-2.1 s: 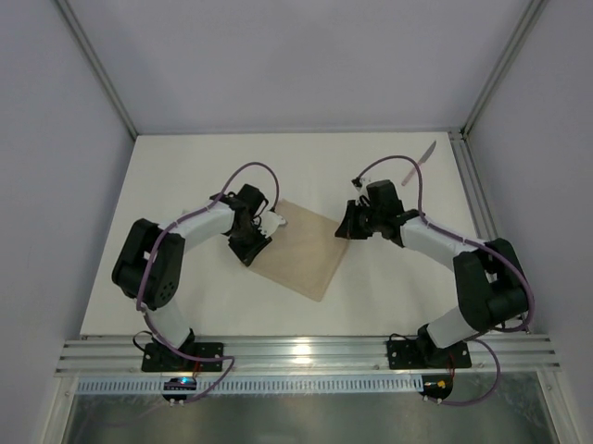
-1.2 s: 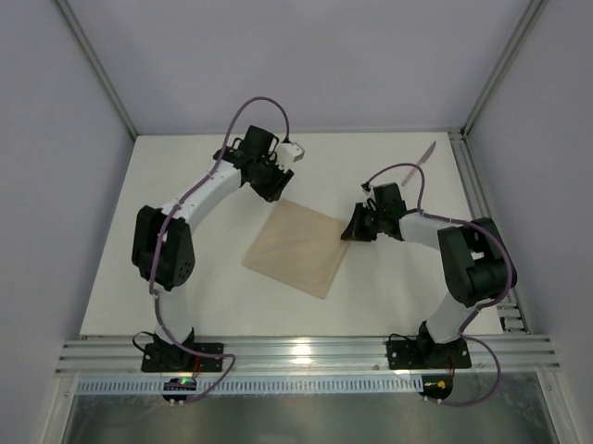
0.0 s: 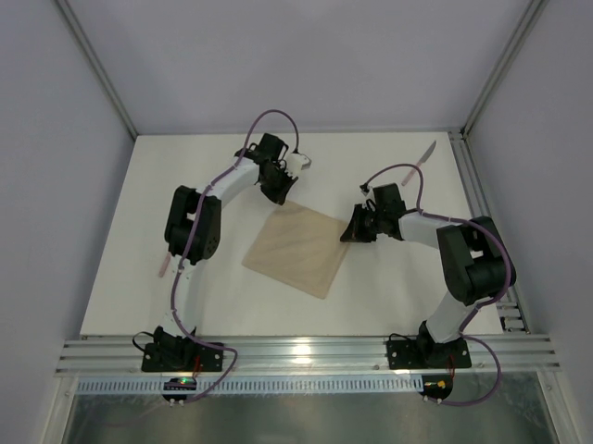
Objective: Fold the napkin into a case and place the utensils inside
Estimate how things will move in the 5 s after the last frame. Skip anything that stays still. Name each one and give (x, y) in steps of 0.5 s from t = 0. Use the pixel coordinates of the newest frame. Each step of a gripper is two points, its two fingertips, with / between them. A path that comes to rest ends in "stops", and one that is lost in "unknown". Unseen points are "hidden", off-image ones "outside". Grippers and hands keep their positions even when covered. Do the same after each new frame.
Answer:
robot's left gripper: (284, 204)/(284, 204) (283, 208)/(283, 208) (284, 209)/(284, 209) (282, 215)/(282, 215) (285, 210)/(285, 210) (286, 212)/(286, 212) (267, 208)/(271, 211) (262, 254)/(265, 257) (259, 262)/(261, 264) stops
robot's right gripper: (341, 239)/(341, 239) (340, 237)/(340, 237) (315, 203)/(323, 199) (286, 217)/(293, 213) (286, 216)/(293, 212) (288, 223)/(288, 223) (297, 242)/(297, 242) (312, 269)/(312, 269) (315, 268)/(315, 267) (321, 270)/(325, 266) (317, 278)/(321, 275)

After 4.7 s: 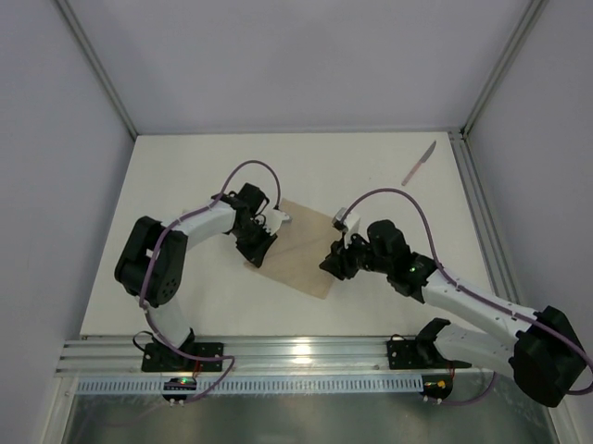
robot's left gripper: (259, 264)/(260, 266) (257, 266)/(259, 268) (259, 255)/(261, 258) (255, 265)/(257, 267) (254, 265)/(257, 268) (254, 240)/(261, 251) (244, 249)/(252, 261) (246, 253)/(254, 264) stops
robot's right gripper: (320, 265)/(325, 259) (318, 281)/(321, 280) (315, 241)/(317, 240) (333, 236)/(333, 236) (344, 233)/(344, 233) (348, 221)/(357, 222) (317, 288)/(326, 266) (325, 302)/(323, 279) (316, 298)/(314, 279) (319, 297)/(318, 284) (317, 291)/(317, 291)

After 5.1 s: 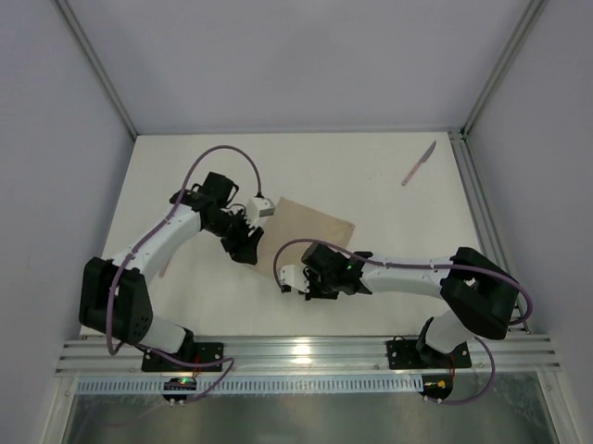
robot's left gripper: (250, 251)/(256, 262) (264, 251)/(265, 268) (281, 260)/(280, 282) (289, 267)/(286, 286) (288, 271)/(288, 271) (291, 262)/(291, 262) (292, 263)/(292, 263) (290, 266)/(290, 266) (283, 257)/(284, 268) (264, 249)/(266, 256) (252, 253)/(252, 254)
robot's right gripper: (317, 291)/(317, 291) (320, 287)/(320, 287) (309, 280)/(309, 280) (307, 280)/(307, 280) (307, 281)/(309, 275) (310, 286)/(319, 257) (311, 292)/(320, 264) (308, 280)/(311, 269) (304, 262)/(304, 262) (312, 256)/(312, 256) (314, 258)/(314, 258)

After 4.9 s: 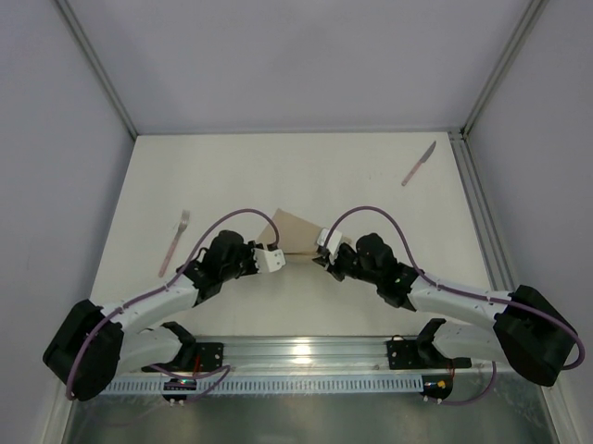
beige cloth napkin: (296, 238) (293, 245) (282, 272) (272, 280) (283, 262) (295, 244) (305, 228) (305, 227) (305, 224) (305, 216) (300, 219)
robot's left gripper: (253, 252)/(254, 255) (247, 248)/(247, 248) (220, 261)/(220, 261) (225, 249)/(225, 249) (265, 214)/(265, 214) (263, 192)/(276, 212) (292, 267)/(293, 299) (306, 264)/(308, 294) (309, 273)/(310, 278) (291, 252)/(291, 252) (279, 232)/(279, 232)
robot's right gripper: (314, 258)/(314, 258) (308, 252)/(308, 252) (293, 274)/(293, 274) (297, 254)/(297, 254) (317, 233)/(317, 233) (328, 232)/(328, 232) (341, 234)/(341, 234) (343, 234)/(343, 234) (344, 233)/(344, 233) (339, 221)/(339, 221) (341, 214)/(341, 214)

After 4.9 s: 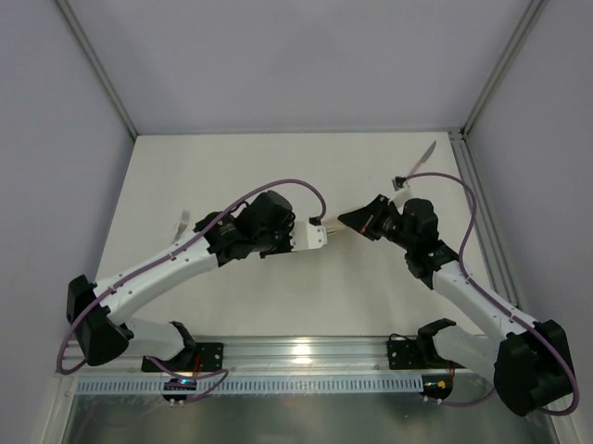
beige cloth napkin: (303, 231) (292, 183) (289, 175) (298, 218) (300, 238) stops
robot's left gripper: (281, 238)/(281, 238) (261, 177)/(261, 177) (255, 156)/(255, 156) (275, 262)/(275, 262) (267, 272)/(267, 272) (262, 271)/(262, 271) (263, 265)/(263, 277) (263, 287)/(260, 297) (264, 281)/(262, 290) (266, 277)/(266, 278) (265, 276)/(265, 276)
robot's right gripper: (341, 216)/(341, 216) (320, 166)/(320, 166) (313, 145)/(313, 145) (331, 254)/(331, 254) (343, 240)/(360, 236) (324, 266)/(331, 244) (330, 257)/(337, 256) (330, 267)/(337, 267) (330, 271)/(336, 271) (332, 274)/(332, 274) (337, 270)/(337, 270)

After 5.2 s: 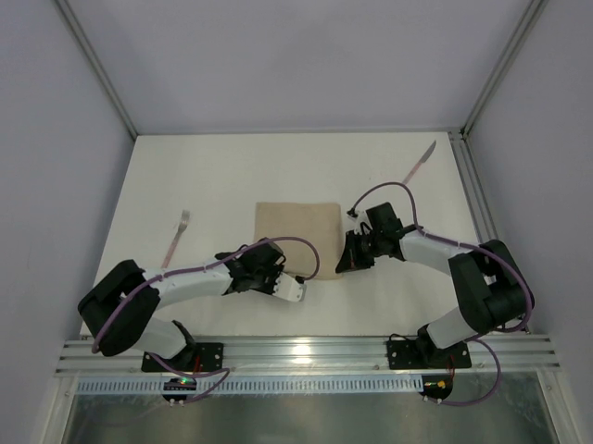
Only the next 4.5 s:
beige cloth napkin: (298, 241) (297, 241) (295, 242) (295, 242) (294, 242) (292, 245) (292, 247) (291, 248) stops
robot's left gripper: (265, 276)/(265, 276) (265, 280)/(262, 291) (270, 265)/(265, 292) (269, 269)/(264, 291) (267, 277)/(267, 277) (263, 272)/(263, 272) (262, 273)/(262, 273) (264, 271)/(264, 271) (261, 272)/(261, 272) (258, 269)/(257, 281)
robot's right gripper: (337, 270)/(337, 270) (338, 272)/(338, 272) (338, 271)/(338, 271) (337, 271)/(337, 271) (335, 265)/(340, 265) (336, 223)/(360, 202) (310, 287)/(322, 254) (308, 298)/(314, 268) (306, 282)/(308, 275) (305, 281)/(305, 281)

